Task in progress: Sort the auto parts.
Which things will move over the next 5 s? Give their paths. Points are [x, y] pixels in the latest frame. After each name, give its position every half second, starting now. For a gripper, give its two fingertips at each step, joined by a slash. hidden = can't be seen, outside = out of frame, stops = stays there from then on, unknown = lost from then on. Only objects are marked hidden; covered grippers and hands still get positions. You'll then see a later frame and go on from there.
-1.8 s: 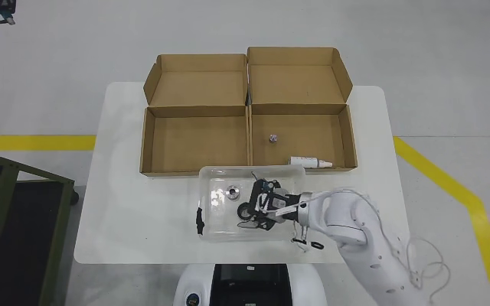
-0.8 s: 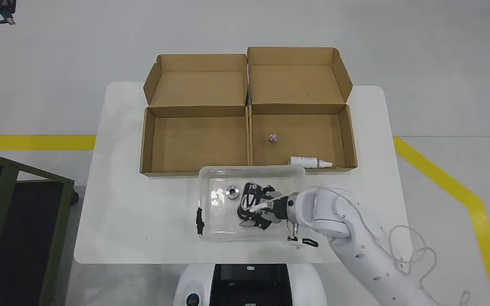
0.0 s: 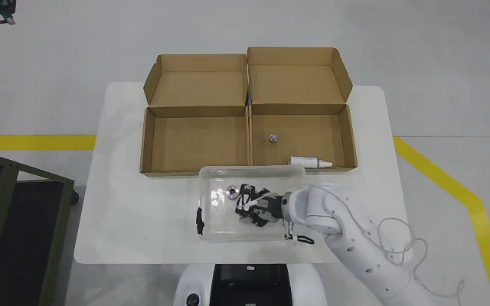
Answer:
black cylindrical sleeve: [243, 207] [243, 205] [252, 200] [253, 203] [253, 202] [252, 200] [251, 199] [252, 191] [256, 178] [259, 163] [239, 155]
robot's right gripper: [240, 222]/[247, 193] [240, 217]/[245, 196] [249, 211]/[255, 191] [248, 222]/[258, 186] [245, 222]/[254, 182] [241, 212]/[246, 190] [242, 210]/[246, 191] [247, 206]/[252, 185] [254, 190]/[256, 169] [258, 170]/[260, 149] [235, 163]/[239, 143]

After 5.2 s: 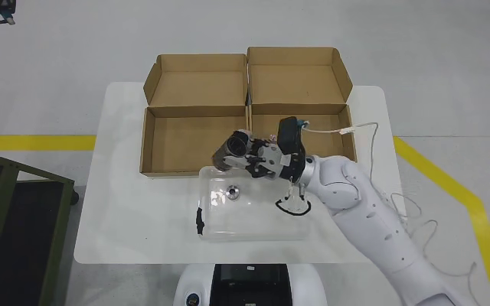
black cylindrical sleeve: [231, 151] [220, 148] [220, 148] [220, 146] [207, 134] [204, 139] [204, 144] [205, 148] stops
robot's right gripper: [225, 158]/[231, 139] [214, 152]/[221, 133] [214, 152]/[221, 134] [213, 149]/[221, 131] [197, 137]/[207, 121] [194, 142]/[204, 127] [192, 145]/[202, 130] [190, 154]/[205, 129] [180, 161]/[197, 116] [205, 195]/[221, 143] [214, 205]/[228, 151]

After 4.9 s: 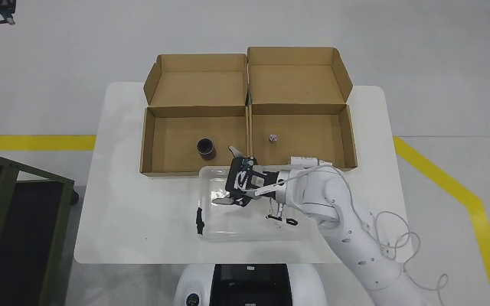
silver metal bushing: hidden hidden [233, 193] [233, 193] [232, 193] [232, 192] [224, 190] [224, 177] [231, 160] [227, 148] [226, 144]
robot's right gripper: [214, 205]/[228, 151] [216, 208]/[230, 155] [220, 220]/[231, 168] [225, 213]/[233, 174] [226, 207]/[233, 177] [226, 198]/[229, 185] [215, 197]/[219, 182] [220, 184]/[223, 168] [223, 168]/[228, 153] [214, 154]/[222, 141] [215, 147]/[224, 137]

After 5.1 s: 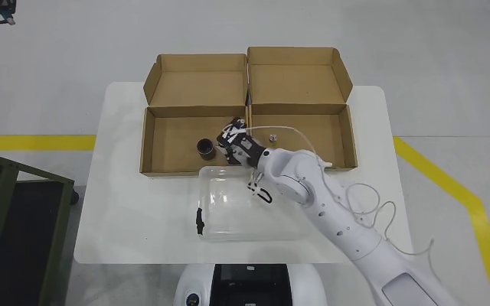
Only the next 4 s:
robot's right gripper: [217, 146]/[225, 136] [220, 145]/[228, 135] [218, 150]/[225, 140] [211, 153]/[225, 133] [201, 167]/[227, 127] [224, 175]/[258, 132] [281, 172]/[325, 144] [302, 175]/[345, 152] [302, 175]/[345, 152]

